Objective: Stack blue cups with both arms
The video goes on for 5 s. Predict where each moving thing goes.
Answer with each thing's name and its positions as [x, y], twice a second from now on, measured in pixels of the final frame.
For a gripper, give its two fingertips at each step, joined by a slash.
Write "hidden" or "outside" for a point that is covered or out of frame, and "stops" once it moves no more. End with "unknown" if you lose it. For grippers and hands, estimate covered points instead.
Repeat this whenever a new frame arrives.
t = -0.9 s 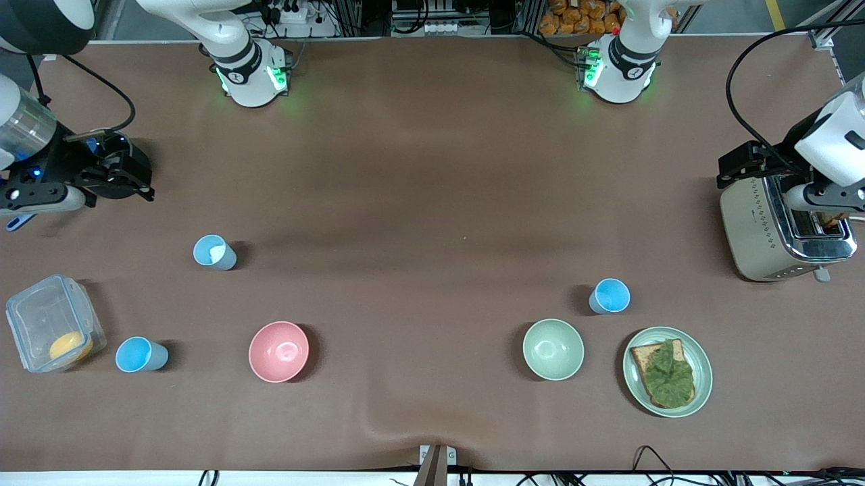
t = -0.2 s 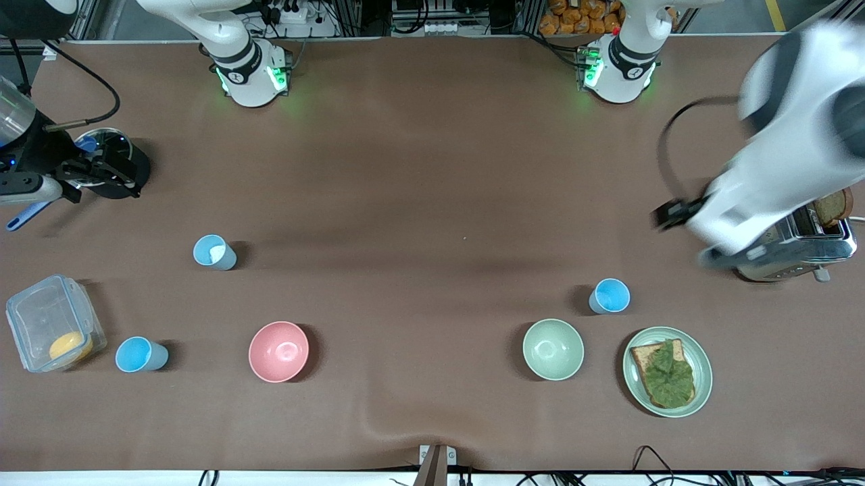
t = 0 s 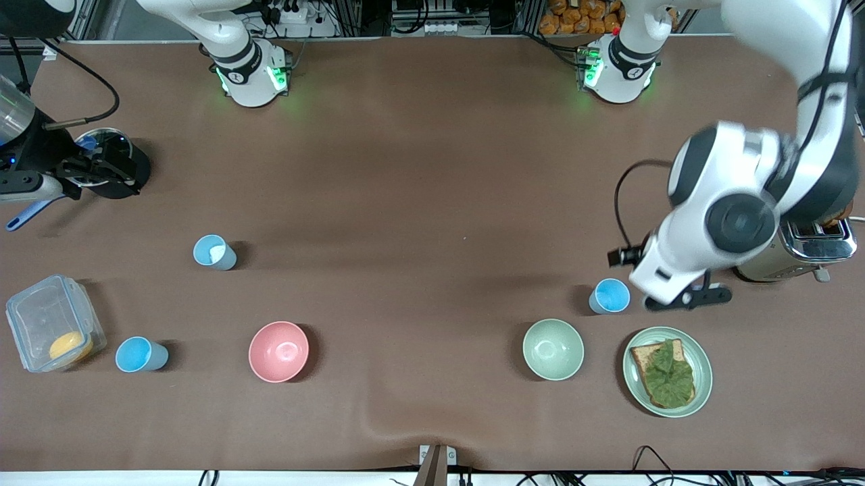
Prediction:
pale blue cup: [214, 252] [214, 252] [214, 252] [214, 252] [216, 252] [220, 252] [266, 251] [346, 232] hidden hidden [420, 227]
bright blue cup: [610, 297] [610, 297] [610, 297] [613, 298] [632, 306] [642, 295] [548, 261] [498, 240] [480, 226] [481, 225] [492, 232]
robot's left gripper: [621, 261]/[669, 254] [625, 298]/[664, 289] [609, 297]/[642, 290] [621, 296]/[626, 295] [641, 305]/[643, 305] [653, 292]/[655, 291] [544, 254]/[546, 253] [515, 243]/[517, 242] [483, 217]/[485, 216] [495, 225]/[497, 224] [503, 230]/[506, 229]
robot's right gripper: [83, 195]/[137, 190] [108, 191]/[158, 185] [162, 241]/[202, 235] [190, 250]/[209, 248] [203, 259]/[225, 255] [215, 259]/[226, 257] [257, 253]/[258, 253] [357, 226]/[358, 226] [424, 218]/[425, 218] [428, 230]/[429, 230] [426, 230]/[444, 233]

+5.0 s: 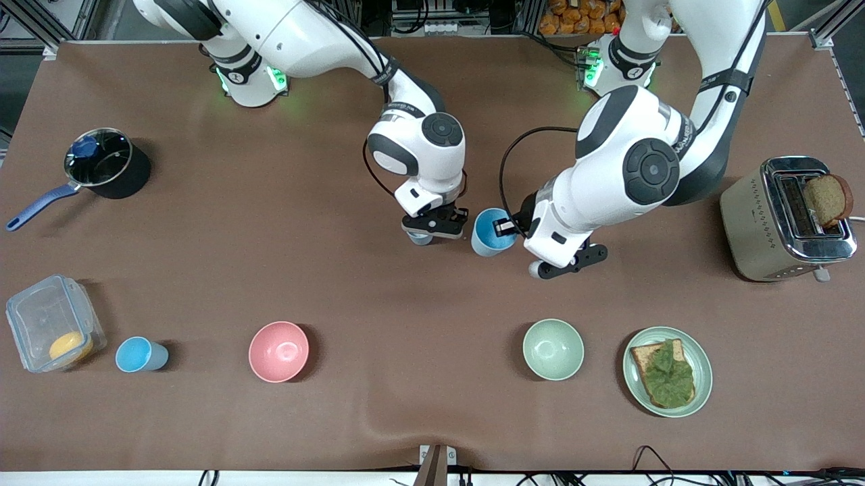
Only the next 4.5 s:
bright blue cup: [492, 232] [476, 240] [441, 228] [423, 217] stops
robot's left gripper: [503, 230]/[506, 229] [503, 238]/[506, 237] [452, 228]/[454, 227] [435, 213]/[437, 212] [431, 209]/[433, 209] [427, 231]/[453, 224] [516, 265]/[559, 249] [668, 237]/[720, 225] [705, 185]/[762, 184] [720, 164]/[779, 165]
robot's right gripper: [426, 230]/[444, 233] [390, 219]/[430, 226] [263, 209]/[309, 210] [104, 212]/[153, 212] [90, 212]/[140, 210] [98, 207]/[149, 203] [78, 199]/[132, 195] stops

